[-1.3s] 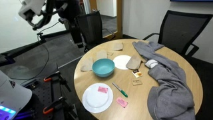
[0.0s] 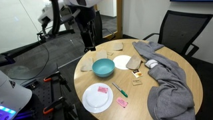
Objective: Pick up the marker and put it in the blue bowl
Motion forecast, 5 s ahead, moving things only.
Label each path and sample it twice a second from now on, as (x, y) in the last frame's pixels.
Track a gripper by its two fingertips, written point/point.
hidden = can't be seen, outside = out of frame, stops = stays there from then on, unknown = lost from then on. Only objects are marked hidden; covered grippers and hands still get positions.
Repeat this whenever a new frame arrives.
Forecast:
green-capped marker: (120, 90) (120, 90) (120, 90) (120, 90) (120, 90) (120, 90) (120, 89) (121, 89) (121, 89) (124, 78) (119, 66)
gripper: (95, 50)/(95, 37) (105, 56)/(110, 44) (110, 65)/(117, 54) (113, 76)/(122, 66) (113, 85)/(123, 77) (116, 89)/(126, 81) (117, 91)/(126, 85) (120, 91)/(125, 87) (122, 90)/(124, 89) (129, 83)/(130, 81) (120, 67)/(121, 65)

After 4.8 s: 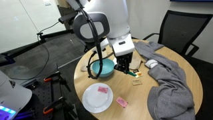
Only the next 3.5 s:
green-capped marker: (125, 71) (110, 58) (103, 53) (102, 56) (102, 62) (104, 70) stops
gripper: (126, 73)/(128, 71) (112, 60)/(113, 58) (104, 54)/(105, 52) (103, 56)/(104, 55) (104, 61)/(104, 60) (104, 64)/(105, 59) (107, 60)/(107, 51) (105, 53)/(105, 45)

